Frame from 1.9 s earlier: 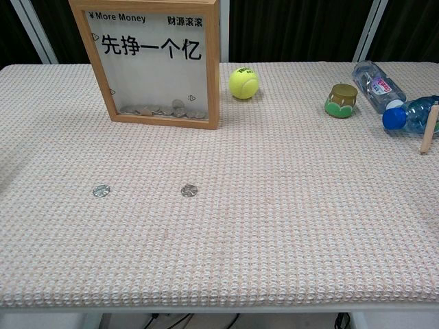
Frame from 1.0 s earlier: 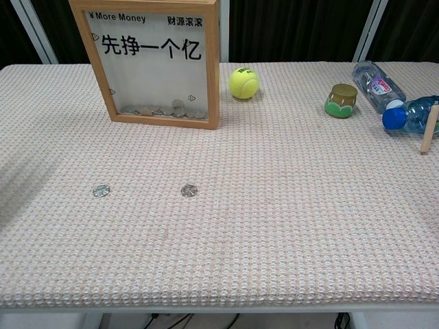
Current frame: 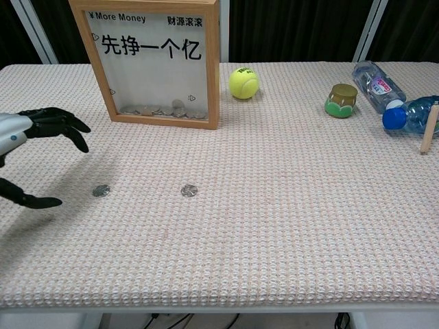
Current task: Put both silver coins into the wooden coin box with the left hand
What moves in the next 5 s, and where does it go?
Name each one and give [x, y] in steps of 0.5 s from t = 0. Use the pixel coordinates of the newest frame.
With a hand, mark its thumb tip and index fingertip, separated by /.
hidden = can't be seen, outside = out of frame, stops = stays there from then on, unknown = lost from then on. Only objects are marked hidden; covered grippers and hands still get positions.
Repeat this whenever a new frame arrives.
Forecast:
silver coin: [102, 191] [102, 191] [102, 191] [102, 190] [102, 190] [103, 189] [105, 188] [105, 186] [90, 160] hidden hidden
five-fingered robot hand: [60, 202]/[86, 151] [78, 208]/[100, 167] [87, 206]/[104, 179] [89, 203]/[104, 185] [93, 199]/[105, 185] [99, 193]/[104, 181] [105, 191]/[105, 180] [107, 188]/[106, 182] [91, 161]/[90, 157] outside outside

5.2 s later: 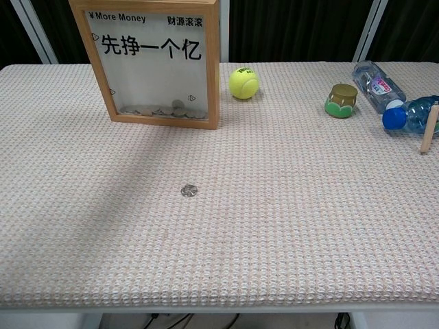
five-fingered robot hand: outside outside outside outside outside outside outside outside [107, 183]/[131, 149] [155, 194]/[182, 154] [169, 205]/[190, 176]

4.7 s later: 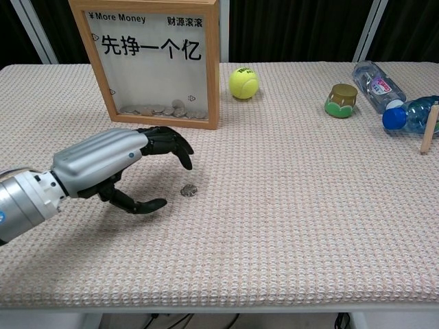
silver coin: [189, 191] [189, 191] [189, 191] [189, 191] [191, 188] [194, 187] [192, 189] [191, 189] [192, 187] [187, 176] [104, 100]
five-fingered robot hand: [165, 202]/[189, 169] [171, 208]/[190, 180] [176, 204]/[193, 184] [179, 202]/[195, 188] [180, 198]/[197, 188] [185, 194]/[199, 188] [191, 193]/[197, 186] [191, 193]/[195, 180] [192, 189]/[193, 183] [188, 178]/[188, 173] [103, 101]/[103, 95]

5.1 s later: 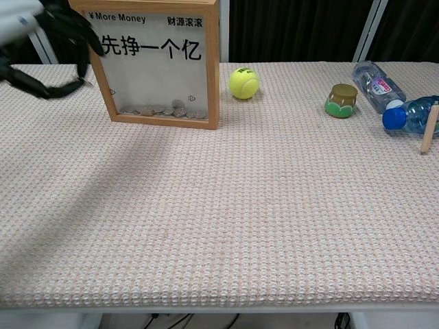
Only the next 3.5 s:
robot's left hand: [88, 61] outside outside outside outside outside outside outside

